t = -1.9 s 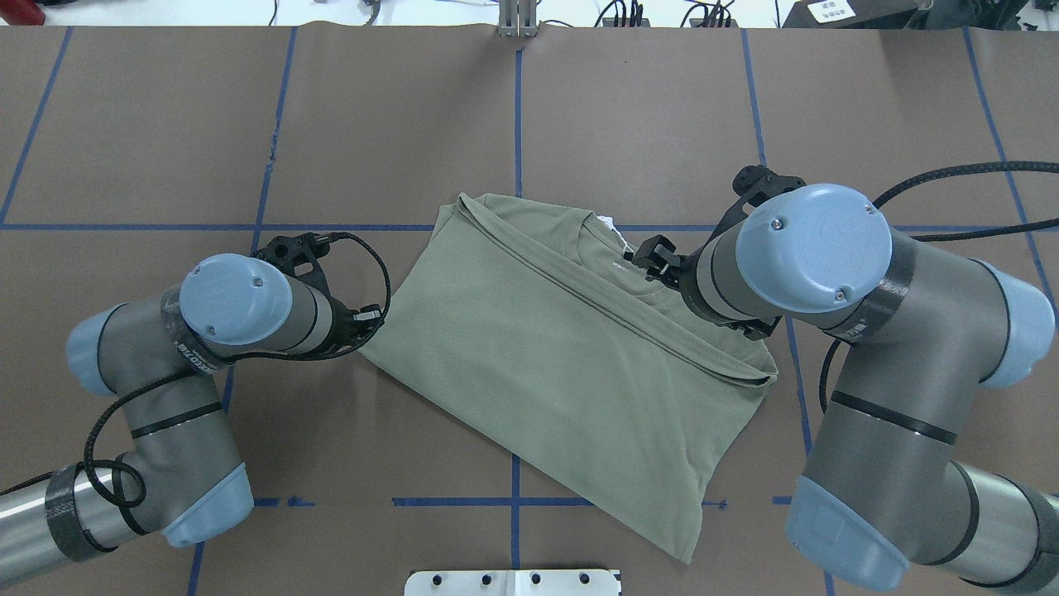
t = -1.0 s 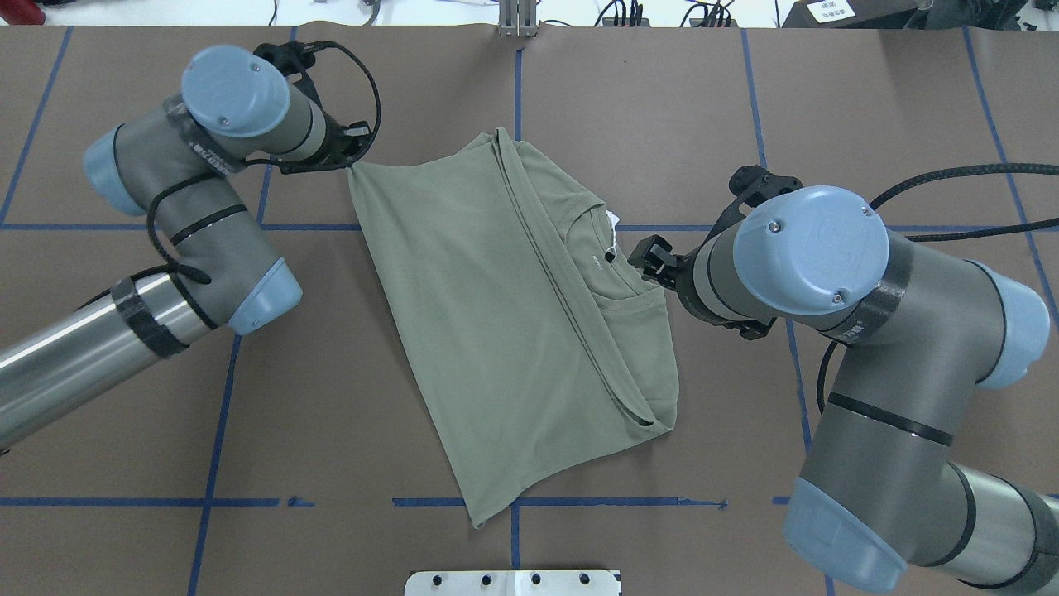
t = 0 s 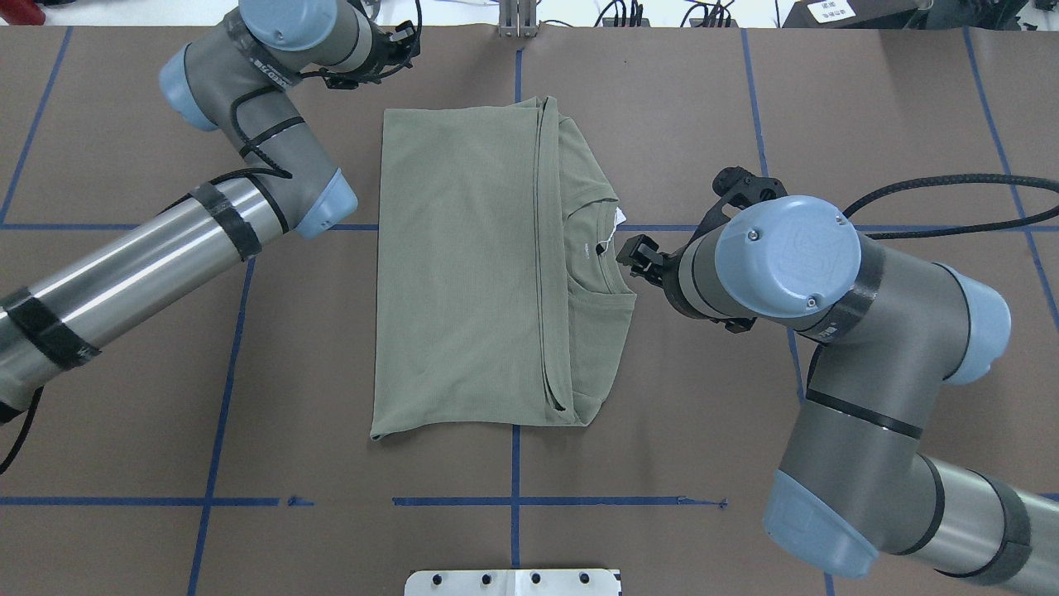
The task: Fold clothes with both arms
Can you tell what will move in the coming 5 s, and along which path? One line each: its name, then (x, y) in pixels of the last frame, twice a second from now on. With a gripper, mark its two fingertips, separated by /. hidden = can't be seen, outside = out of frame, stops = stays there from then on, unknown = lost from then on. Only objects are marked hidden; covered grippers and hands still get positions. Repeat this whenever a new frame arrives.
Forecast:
robot's left gripper: (382, 79)/(401, 69) (325, 136)/(358, 119) (321, 153)/(354, 137) (315, 163)/(347, 147) (319, 168)/(351, 153) (323, 167)/(355, 152) (324, 167)/(356, 151) (326, 165)/(357, 150) (329, 171)/(360, 155) stops
robot's right gripper: (637, 273)/(699, 310) (594, 312)/(661, 324) (546, 362)/(612, 356) (525, 370)/(588, 359) (532, 386)/(593, 367) (537, 400)/(596, 377) (567, 399)/(623, 373) (664, 403)/(721, 372) (626, 371)/(684, 341) (558, 289)/(613, 265) (561, 264)/(615, 243)

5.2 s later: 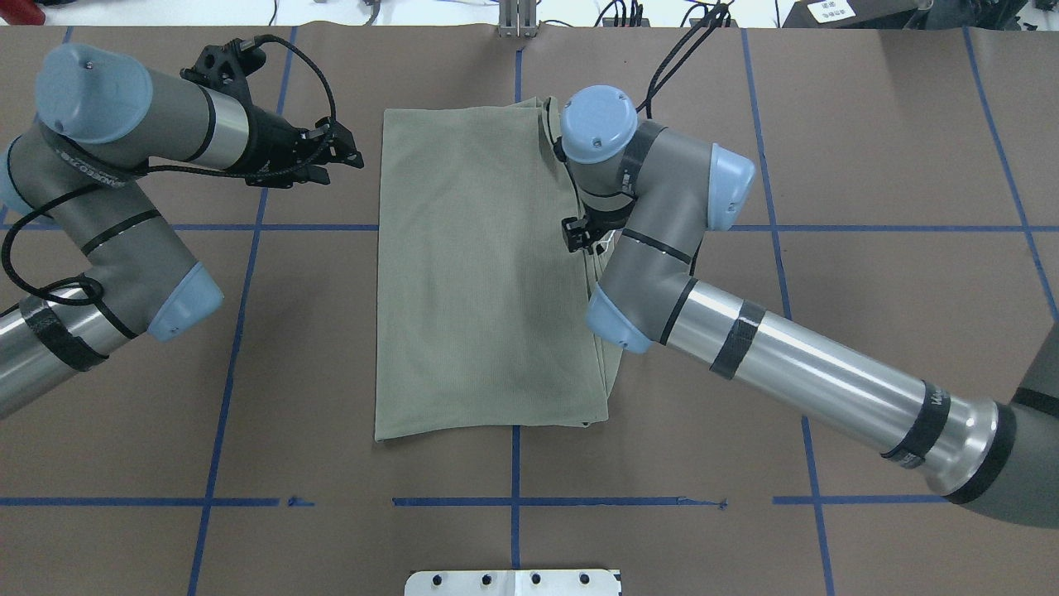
robot's left gripper: (329, 177)/(361, 161) (330, 176)/(361, 160) (332, 187)/(363, 173) (333, 190)/(365, 174) (333, 188)/(365, 173) (333, 187)/(365, 172) (333, 186)/(365, 171) (352, 204)/(383, 186) (394, 328)/(424, 308) (370, 403)/(400, 384) (366, 431)/(397, 412)
robot's right gripper: (597, 248)/(650, 226) (644, 217)/(697, 193) (594, 237)/(655, 233) (561, 318)/(619, 346) (565, 355)/(610, 391) (579, 369)/(619, 403) (593, 385)/(601, 392) (590, 394)/(593, 396) (597, 402)/(599, 404) (594, 414)/(597, 416) (592, 416)/(595, 418)

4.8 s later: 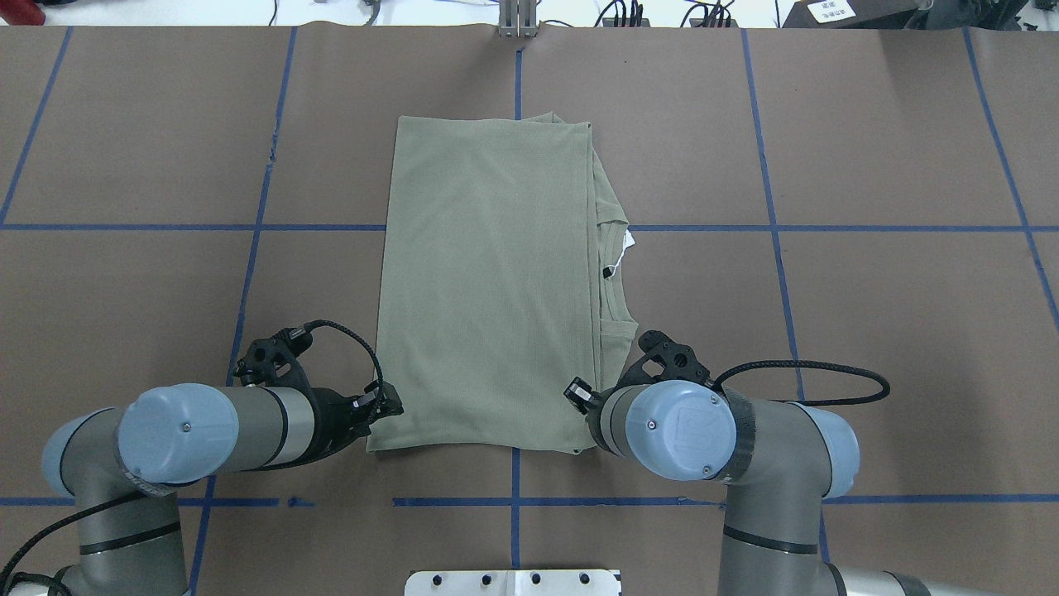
olive green shirt: (498, 286) (498, 286) (498, 286) (501, 295) (505, 295) (505, 272) (505, 249) (503, 243) stops
robot's left gripper: (369, 423)/(399, 404) (362, 439)/(393, 420) (372, 437)/(388, 427) (386, 434)/(387, 433) (406, 449)/(407, 448) (407, 309)/(408, 308) (389, 227)/(390, 226) (386, 188)/(387, 187) (349, 131)/(371, 119) (323, 131)/(347, 121) (211, 132)/(236, 135)
robot's right gripper: (593, 416)/(595, 418) (592, 417)/(595, 419) (590, 415)/(593, 417) (590, 414)/(593, 416) (609, 414)/(612, 416) (609, 278)/(612, 281) (583, 186)/(586, 188) (579, 169)/(580, 172) (584, 109)/(613, 134) (629, 100)/(676, 131) (775, 131)/(828, 145)

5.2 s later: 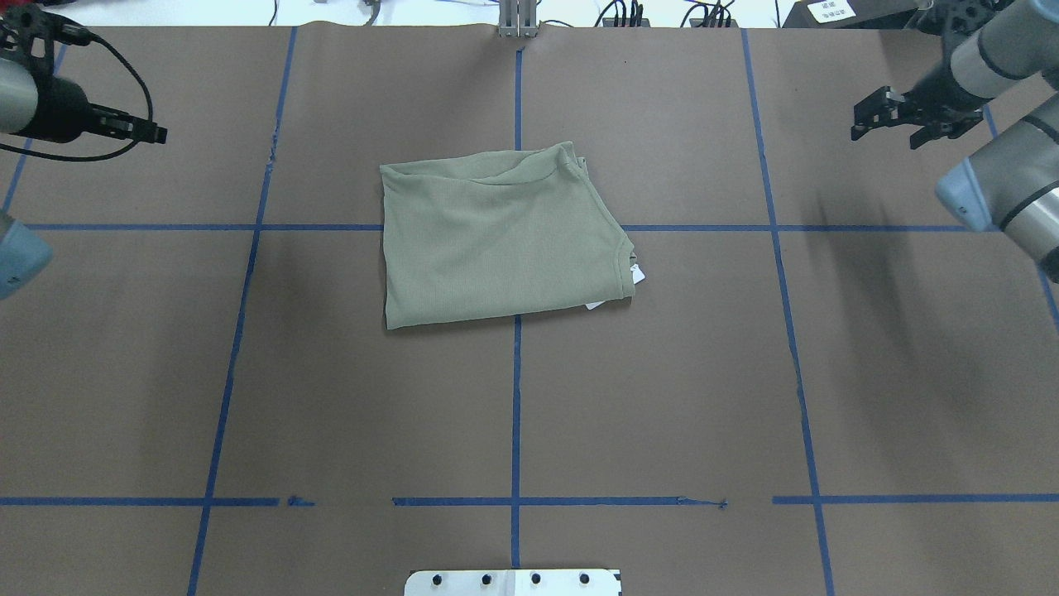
robot's left gripper: (135, 130)/(161, 136) outside outside outside outside outside outside outside outside outside outside
robot's right gripper: (855, 137)/(910, 144) (1004, 171)/outside outside outside outside outside stops

